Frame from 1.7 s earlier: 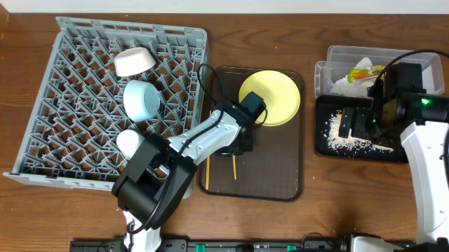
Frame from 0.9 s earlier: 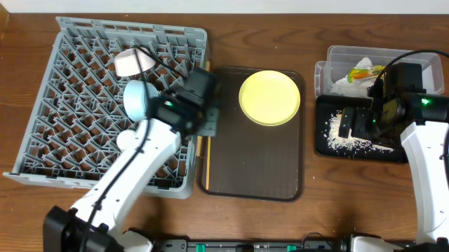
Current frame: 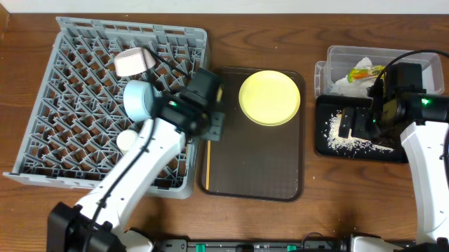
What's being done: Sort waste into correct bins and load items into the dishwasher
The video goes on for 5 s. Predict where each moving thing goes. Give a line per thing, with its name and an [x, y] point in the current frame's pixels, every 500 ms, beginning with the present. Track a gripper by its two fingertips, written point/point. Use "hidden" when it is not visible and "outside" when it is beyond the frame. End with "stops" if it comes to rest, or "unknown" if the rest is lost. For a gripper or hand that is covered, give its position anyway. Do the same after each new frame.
wooden chopstick: [209, 147] [209, 147] [209, 147] [210, 147] [211, 148] [212, 136] [201, 117] [186, 118] [189, 126] stops
robot's left gripper: [201, 121]/[215, 127] [216, 146]/[230, 150] [211, 149]/[225, 153] [208, 148]/[222, 151] [214, 155]/[216, 155] [213, 152]/[214, 153] [196, 121]/[197, 121] [186, 120]/[188, 121] [178, 116]/[195, 122] [225, 85]/[245, 103] [268, 104]/[279, 126]

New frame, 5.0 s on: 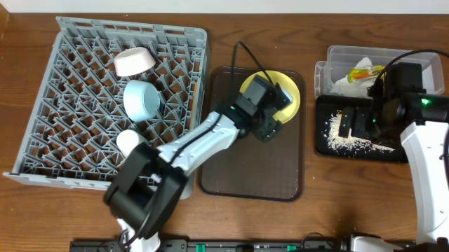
yellow plate: [269, 98] [269, 99] [255, 117] [236, 134] [239, 127] [242, 133] [237, 129] [236, 128] [239, 124] [235, 120] [219, 91]
robot's left gripper: [268, 104]/[279, 126] [266, 118]/[274, 137] [255, 143]/[261, 151] [262, 151]/[263, 152] [265, 142]/[265, 142] [266, 134]/[268, 137] [261, 128]/[272, 143] [258, 136]/[266, 148] [262, 145]/[262, 146] [258, 140]/[258, 141] [248, 112]/[248, 112]

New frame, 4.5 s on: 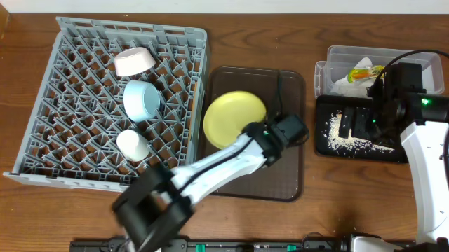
yellow plate: [235, 120] [219, 91] [205, 83] [192, 87] [191, 97] stops
robot's left gripper: [258, 140]/[258, 141] [248, 112]/[248, 112] [229, 85]/[230, 86] [203, 77]/[203, 77] [174, 73]/[191, 76] [138, 106]/[168, 105] [137, 134]/[170, 138] [121, 153]/[163, 160] stops
robot's right gripper: [341, 129]/[379, 138] [341, 129]/[379, 138] [341, 129]/[379, 138] [341, 129]/[379, 138] [341, 127]/[379, 136] [334, 94]/[370, 97] [333, 118]/[370, 122] [348, 138]/[391, 141] [345, 151]/[387, 155] [340, 140]/[384, 139] [327, 143]/[365, 141]

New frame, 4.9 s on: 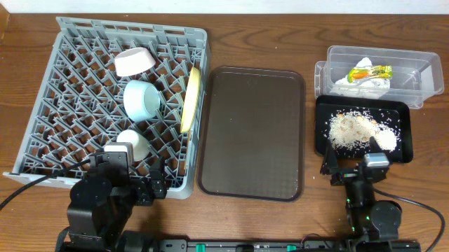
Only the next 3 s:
robot's left gripper: [121, 153]/[163, 161] [121, 153]/[163, 161] [121, 155]/[163, 163] [125, 150]/[163, 151] [124, 143]/[161, 142] stops

